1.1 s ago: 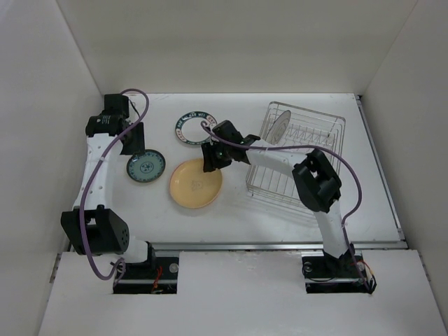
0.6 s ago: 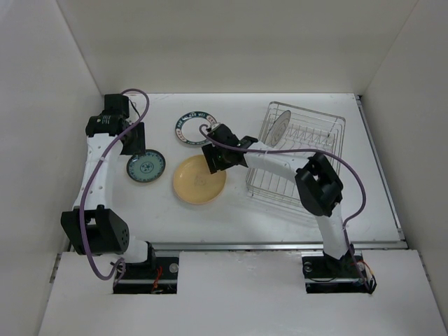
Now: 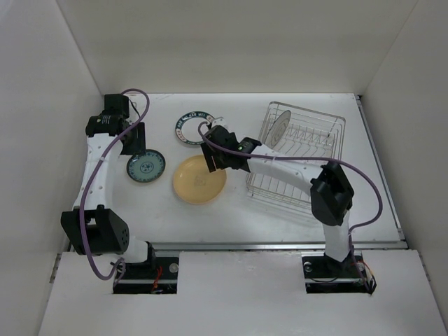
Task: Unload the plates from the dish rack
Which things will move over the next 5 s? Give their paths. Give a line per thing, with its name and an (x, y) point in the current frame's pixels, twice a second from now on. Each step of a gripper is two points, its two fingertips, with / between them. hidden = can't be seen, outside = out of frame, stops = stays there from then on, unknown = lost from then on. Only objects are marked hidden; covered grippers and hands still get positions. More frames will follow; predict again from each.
white plate with thin dark rim: (279, 128) (278, 130) (277, 131) (279, 130) (286, 121) (279, 120) (221, 142) (213, 149) (207, 131) (201, 121) (198, 123)
robot's left gripper: (119, 155)/(139, 154) (120, 155)/(140, 154) (122, 155)/(141, 155) (124, 156)/(143, 156) (126, 157)/(145, 157) (145, 144)/(164, 144) (182, 138)/(198, 142) (197, 148)/(199, 148) (194, 135)/(197, 136) (177, 120)/(179, 119) (182, 130)/(188, 127)
robot's right gripper: (213, 163)/(230, 157) (280, 100)/(305, 108) (279, 124)/(294, 129) (286, 128)/(288, 129) (302, 116)/(304, 117) (281, 118)/(283, 119) (226, 137)/(227, 136) (217, 143)/(218, 143) (212, 127)/(221, 125) (251, 100)/(264, 102) (253, 105)/(267, 107)

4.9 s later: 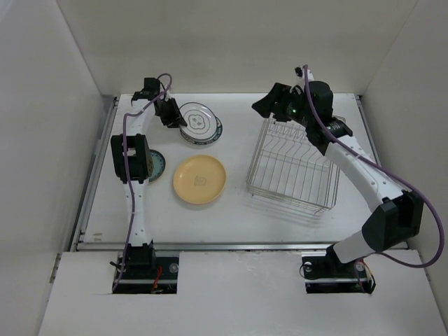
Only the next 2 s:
robot's left gripper: (184, 127)/(187, 125) (175, 140)/(187, 138) (158, 127)/(172, 126) (77, 148)/(101, 142) (75, 157)/(101, 148)
robot's right gripper: (253, 105)/(267, 107) (255, 105)/(269, 107) (271, 110)/(288, 113) (325, 124)/(350, 134) (337, 141)/(363, 150)

